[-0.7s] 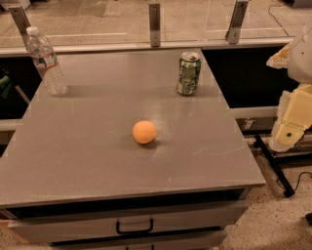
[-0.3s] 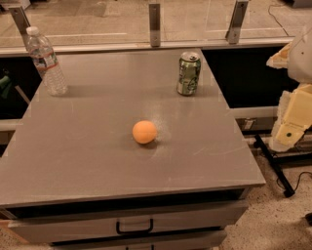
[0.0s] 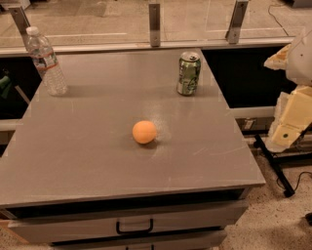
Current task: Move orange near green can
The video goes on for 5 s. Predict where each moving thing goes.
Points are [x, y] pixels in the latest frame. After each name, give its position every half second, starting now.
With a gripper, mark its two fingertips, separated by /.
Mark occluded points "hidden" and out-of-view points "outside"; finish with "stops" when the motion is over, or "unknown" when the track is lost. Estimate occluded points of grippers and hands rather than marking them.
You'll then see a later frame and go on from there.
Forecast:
orange: [145, 132] [145, 132] [145, 132] [145, 132] [145, 132] [145, 132] [145, 130] [164, 109] [172, 98] [182, 90] [199, 79]
robot gripper: [272, 148]/[265, 64] [230, 151]/[229, 75] [195, 157]/[197, 87] [166, 163]/[169, 98] [148, 162]/[155, 106] [138, 152]/[145, 114] [136, 140]/[140, 119] [155, 118]/[159, 97] [163, 106]/[167, 86] [173, 98]/[178, 77] [190, 87]/[196, 67]

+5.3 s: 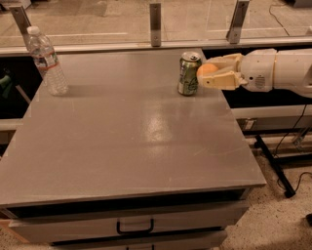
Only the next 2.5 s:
orange: [208, 74] [208, 79] [207, 84] [207, 89] [207, 95] [204, 96]
robot gripper: [200, 82]/[206, 62] [200, 86]/[206, 67] [200, 90]/[206, 73] [200, 97]/[209, 75] [199, 108]/[219, 70] [210, 100]/[231, 57]

